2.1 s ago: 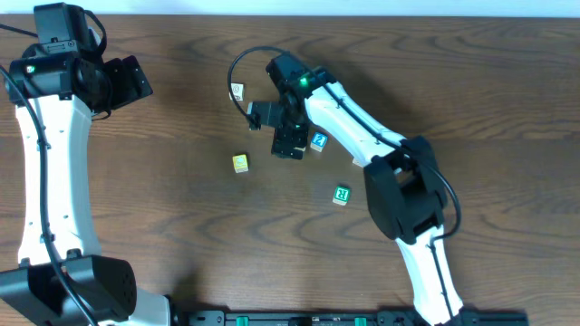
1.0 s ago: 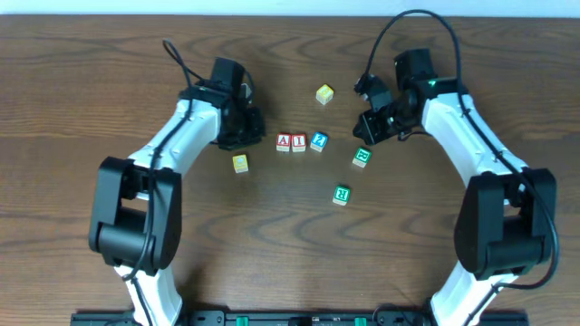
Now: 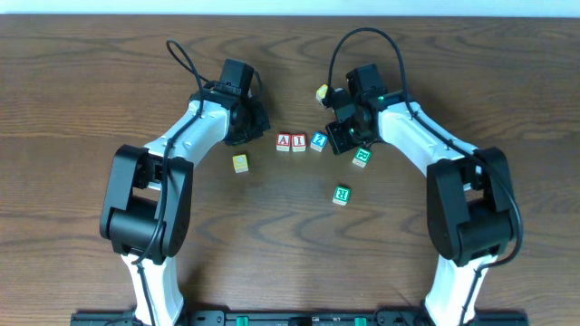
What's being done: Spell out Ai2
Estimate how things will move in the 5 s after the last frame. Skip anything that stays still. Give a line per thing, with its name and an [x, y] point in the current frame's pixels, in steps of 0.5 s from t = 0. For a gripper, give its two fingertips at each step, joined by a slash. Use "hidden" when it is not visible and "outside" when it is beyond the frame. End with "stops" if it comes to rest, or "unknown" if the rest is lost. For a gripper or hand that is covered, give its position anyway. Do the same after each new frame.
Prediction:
robot's left gripper: [259, 131]/[260, 131] [267, 134]/[268, 134] [271, 142]/[272, 141] [274, 142]/[274, 142] [275, 142]/[276, 142] [275, 142]/[276, 141] [275, 141]/[276, 141] [274, 141]/[275, 141] [270, 141]/[271, 141] [261, 140]/[261, 139] [218, 95]/[219, 95]
robot's right gripper: [331, 142]/[331, 142] [328, 140]/[328, 140] [329, 143]/[329, 143] [327, 144]/[327, 144] [318, 145]/[318, 145] [323, 139]/[323, 139] [323, 132]/[323, 132] [318, 137]/[335, 124] [324, 131]/[340, 112] [325, 139]/[325, 139] [298, 157]/[298, 157]

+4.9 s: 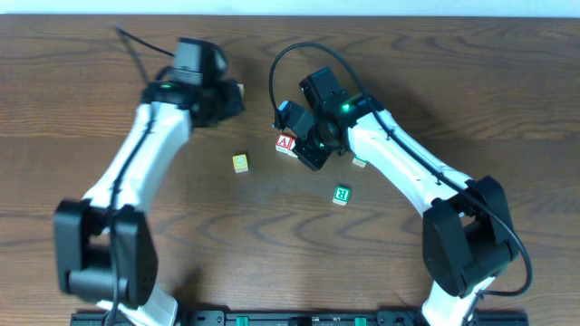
robot's left gripper: [237, 103]/[238, 103] [166, 92]/[166, 91] [167, 92]/[167, 91] [166, 91]/[167, 91] [166, 91]/[167, 91] [166, 91]/[167, 91] [166, 91]/[167, 91] [166, 91]/[167, 90] [192, 96]/[193, 96] [248, 118]/[248, 118] [253, 125]/[253, 124]
robot's right gripper: [300, 153]/[300, 153] [284, 170]/[284, 170] [278, 171]/[278, 171] [288, 164]/[288, 164] [292, 158]/[292, 158] [292, 158]/[292, 158] [295, 158]/[295, 158] [301, 160]/[301, 160] [327, 112]/[327, 112] [321, 106]/[321, 106] [314, 116]/[314, 116]

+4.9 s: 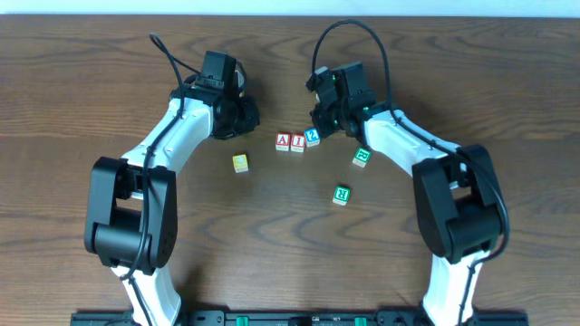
robot's left gripper: [253, 124]/[254, 124] [253, 125]/[253, 125] [253, 125]/[253, 125] [253, 125]/[253, 125] [252, 126]/[253, 126] [226, 124]/[226, 124] [223, 118]/[224, 118] stops
robot's right gripper: [315, 113]/[315, 113] [311, 119]/[311, 119] [314, 127]/[314, 127] [317, 130]/[317, 130] [318, 119]/[330, 105] [320, 147]/[324, 109] [328, 155]/[319, 120] [315, 154]/[304, 120] [310, 153]/[300, 121] [314, 150]/[307, 125] [312, 146]/[308, 130]

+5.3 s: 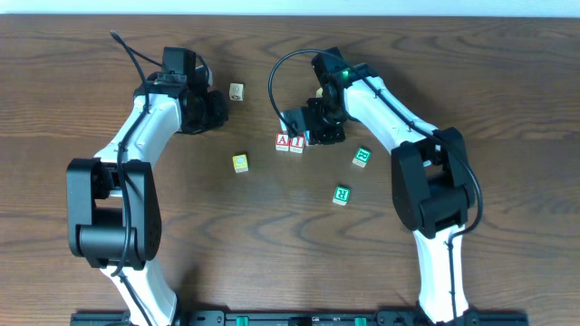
robot's left gripper: [222, 118]/[223, 118] [222, 118]/[223, 118] [221, 118]/[222, 118] [221, 118]/[222, 118] [221, 118]/[221, 118] [221, 118]/[221, 117] [220, 118]/[220, 117] [221, 119]/[222, 119] [238, 124]/[238, 123] [251, 129]/[252, 129] [261, 131]/[262, 131]
robot's right gripper: [311, 143]/[309, 132] [312, 142]/[311, 133] [315, 150]/[316, 141] [310, 147]/[311, 138] [309, 146]/[310, 137] [309, 151]/[311, 137] [310, 155]/[312, 136] [313, 149]/[314, 127] [316, 142]/[316, 142] [328, 142]/[328, 142] [327, 148]/[327, 148]

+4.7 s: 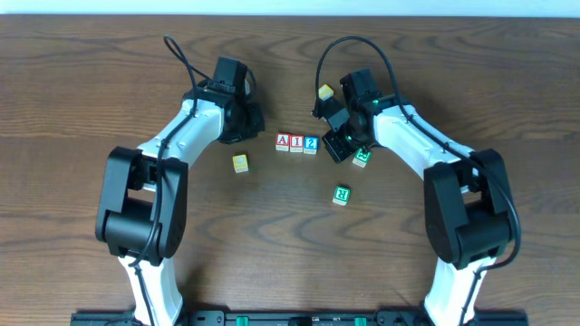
robot's left gripper: [255, 130]/[256, 130] [262, 131]/[263, 131] [262, 132]/[262, 132] [262, 132]/[262, 132] [260, 136]/[261, 136] [241, 126]/[241, 125] [204, 170]/[205, 171] [178, 199]/[227, 203] [164, 200]/[215, 202] [127, 205]/[179, 205] [149, 208]/[194, 209]
robot's right gripper: [329, 149]/[329, 149] [325, 148]/[325, 148] [322, 146]/[322, 146] [320, 144]/[320, 144] [323, 145]/[323, 145] [347, 127]/[347, 127] [406, 191]/[406, 191] [397, 254]/[445, 217] stops

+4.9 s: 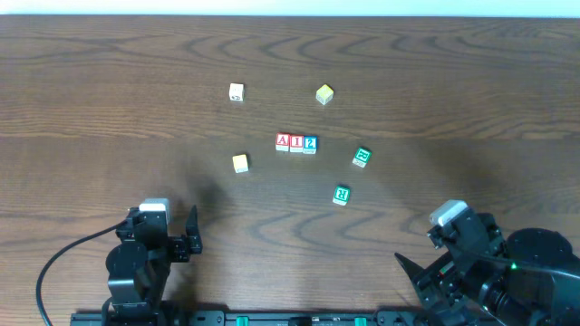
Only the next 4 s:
robot's right gripper: [397, 254]/[445, 217] [397, 254]/[445, 217] [397, 254]/[445, 217] [398, 254]/[446, 217] [407, 245]/[462, 218] [383, 237]/[426, 215] [379, 241]/[420, 220] stops

